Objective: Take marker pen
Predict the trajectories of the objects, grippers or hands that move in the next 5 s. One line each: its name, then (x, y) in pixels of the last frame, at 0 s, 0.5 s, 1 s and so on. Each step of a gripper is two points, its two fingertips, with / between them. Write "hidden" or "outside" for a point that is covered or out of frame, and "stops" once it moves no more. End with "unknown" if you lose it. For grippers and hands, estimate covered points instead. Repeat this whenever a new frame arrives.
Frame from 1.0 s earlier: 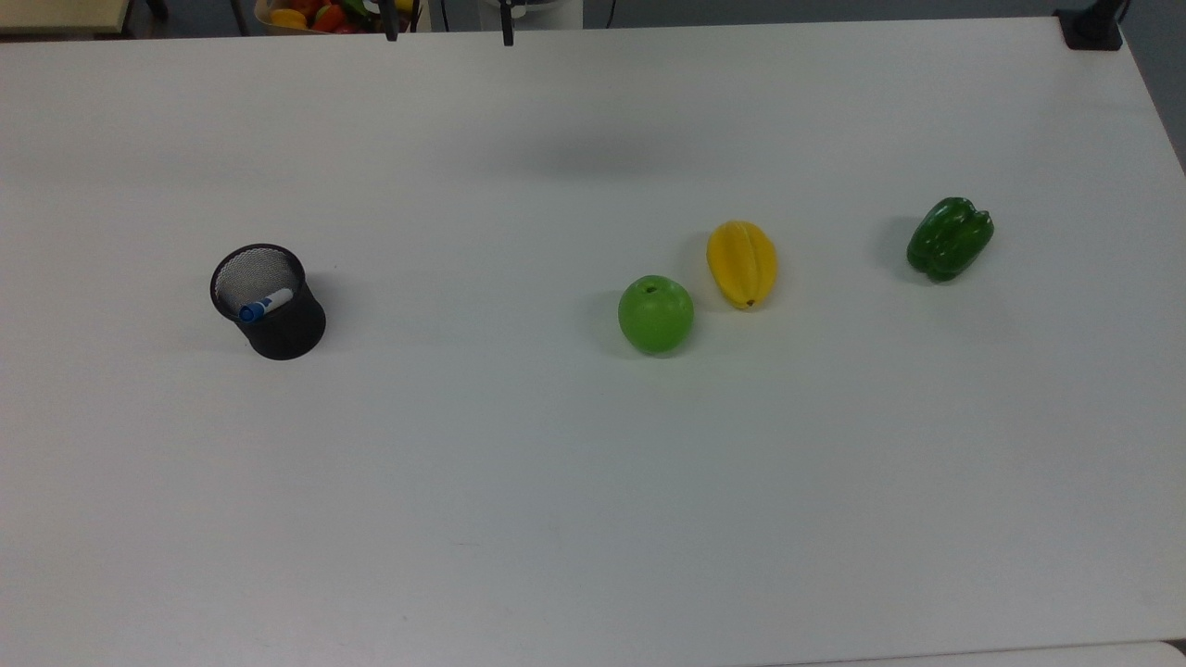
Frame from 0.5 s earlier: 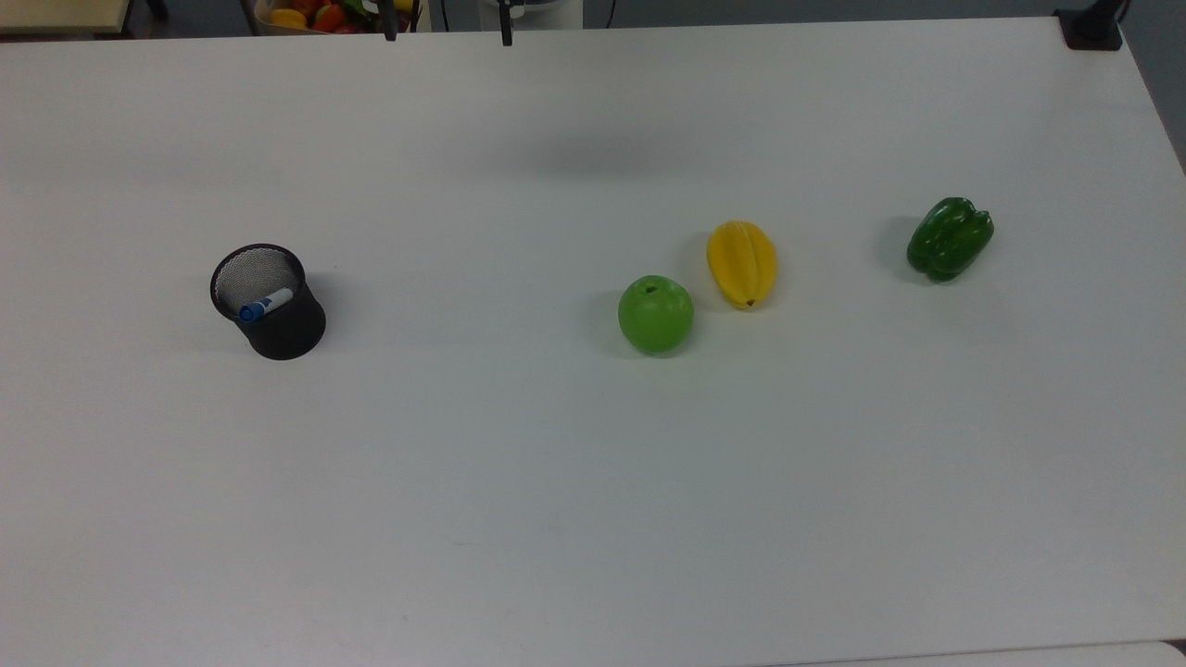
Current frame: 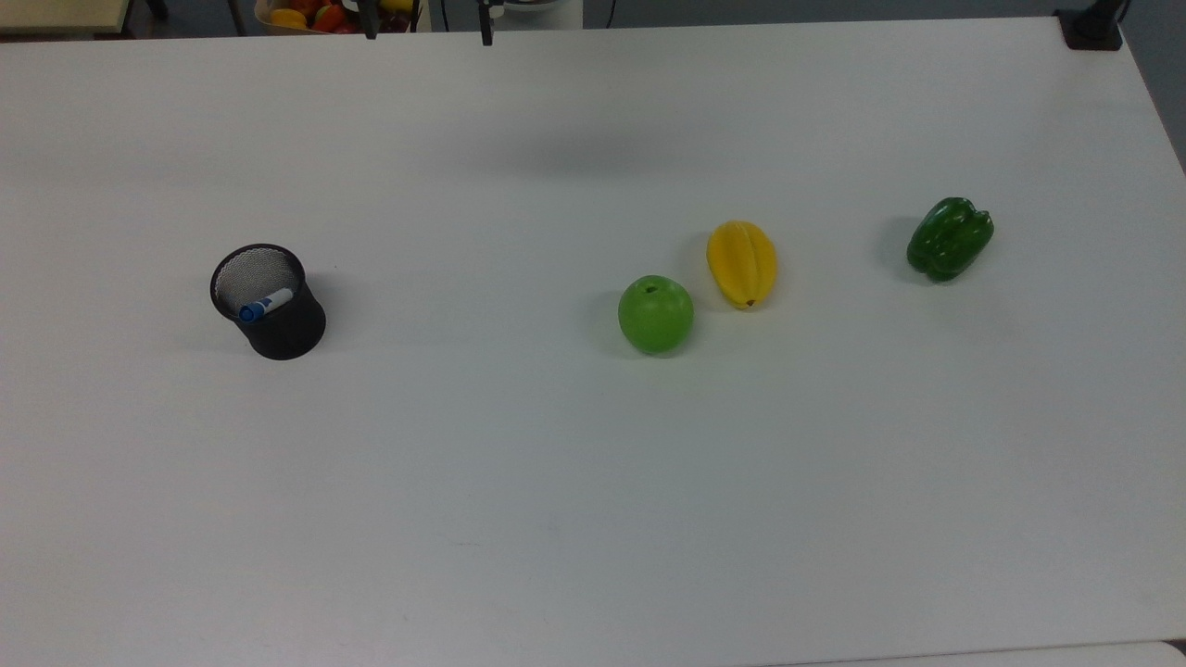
white marker pen with blue cap: (276, 302) (276, 302) (276, 302) (276, 302) (276, 302) (276, 302) (276, 302) (272, 302) (255, 294) (228, 243) (330, 146)
gripper: (379, 34)/(483, 36) (328, 45)/(430, 29) (197, 122)/(305, 120) (177, 220)/(263, 223) (183, 286)/(258, 290) (199, 318)/(266, 322) (226, 339)/(267, 341) (240, 342)/(257, 343) (220, 326)/(238, 327) (194, 267)/(213, 268) (288, 177)/(307, 175)

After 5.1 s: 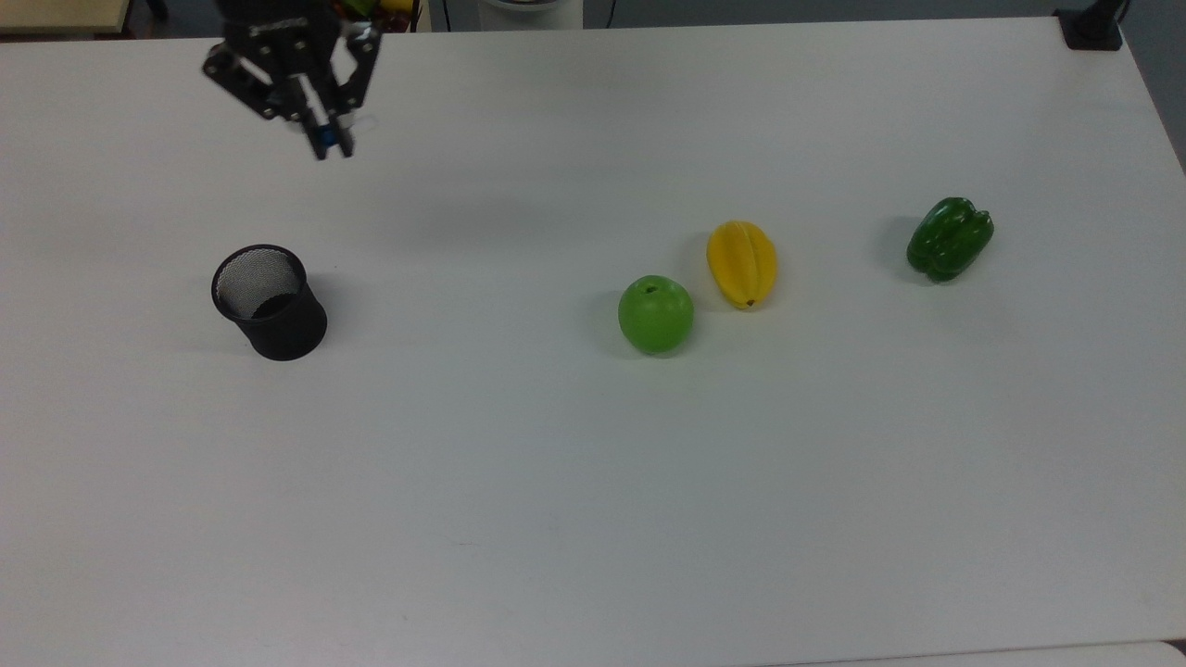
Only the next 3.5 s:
white marker pen with blue cap: (348, 130) (529, 116) (584, 163) (580, 209) (586, 230) stops
gripper: (322, 157)/(341, 154) (514, 148)/(531, 145) (578, 220)/(593, 219) (575, 274)/(589, 273) (555, 272)/(613, 269) (543, 269)/(622, 265) (478, 140)/(572, 144) outside

